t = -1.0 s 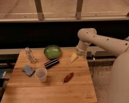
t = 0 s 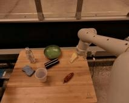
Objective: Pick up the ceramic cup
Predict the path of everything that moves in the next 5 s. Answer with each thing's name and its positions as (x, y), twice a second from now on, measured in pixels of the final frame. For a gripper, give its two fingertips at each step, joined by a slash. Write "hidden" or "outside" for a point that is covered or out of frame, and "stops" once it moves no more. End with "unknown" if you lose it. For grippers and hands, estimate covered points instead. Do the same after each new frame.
robot's right gripper: (71, 63)/(82, 59) (71, 63)/(82, 59) (71, 63)/(82, 59) (71, 63)/(82, 59) (61, 64)/(71, 58) (48, 69)/(57, 61) (48, 69)/(57, 61) (43, 68)/(53, 60) (41, 70)/(50, 62) (40, 73)/(49, 65) (39, 75)/(49, 68)

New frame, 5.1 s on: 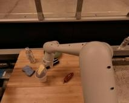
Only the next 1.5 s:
translucent plastic cup: (41, 75) (41, 75) (41, 72) (41, 71)
robot's right gripper: (40, 75)/(49, 69) (42, 74)/(46, 71) (44, 71)/(44, 71) (45, 65)/(46, 65)

